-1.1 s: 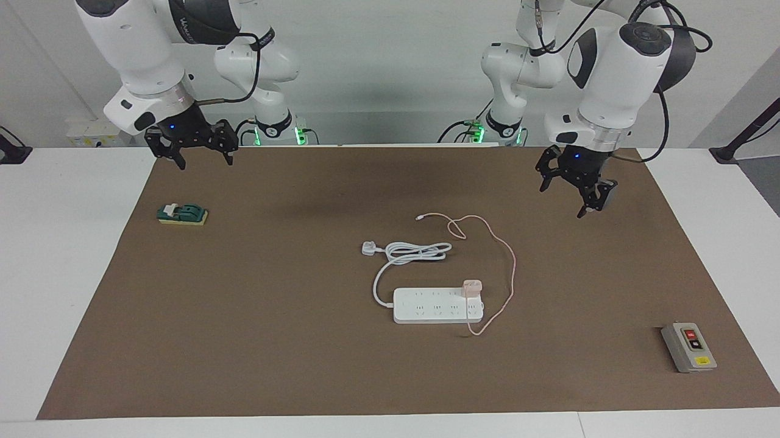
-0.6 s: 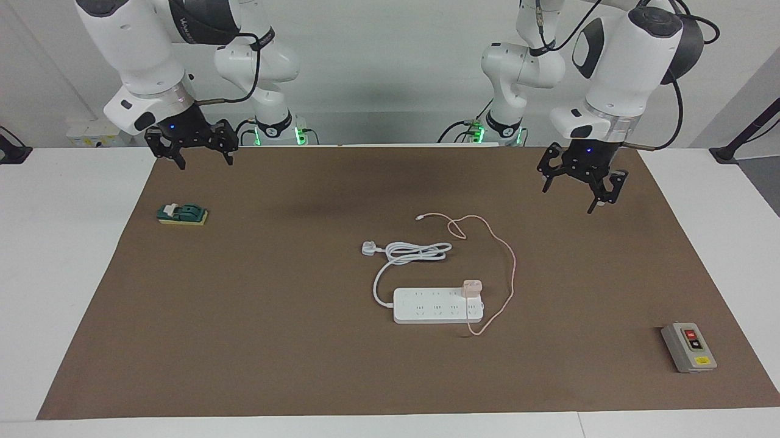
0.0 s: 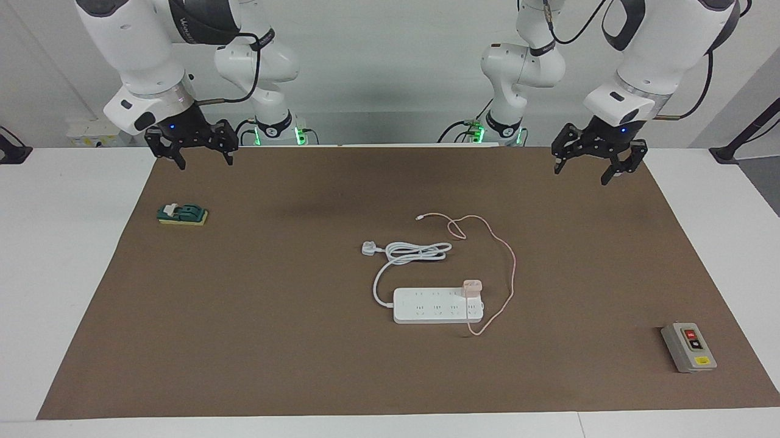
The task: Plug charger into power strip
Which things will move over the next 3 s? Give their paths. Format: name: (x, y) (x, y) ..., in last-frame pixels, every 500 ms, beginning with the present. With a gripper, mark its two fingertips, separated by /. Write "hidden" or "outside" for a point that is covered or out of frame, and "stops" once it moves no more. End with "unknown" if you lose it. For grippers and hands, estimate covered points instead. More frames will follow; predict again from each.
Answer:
robot's left gripper: (561, 167)/(604, 176) (576, 157)/(618, 162) (598, 154)/(639, 157) (598, 160)/(640, 163) (578, 164)/(618, 168) stops

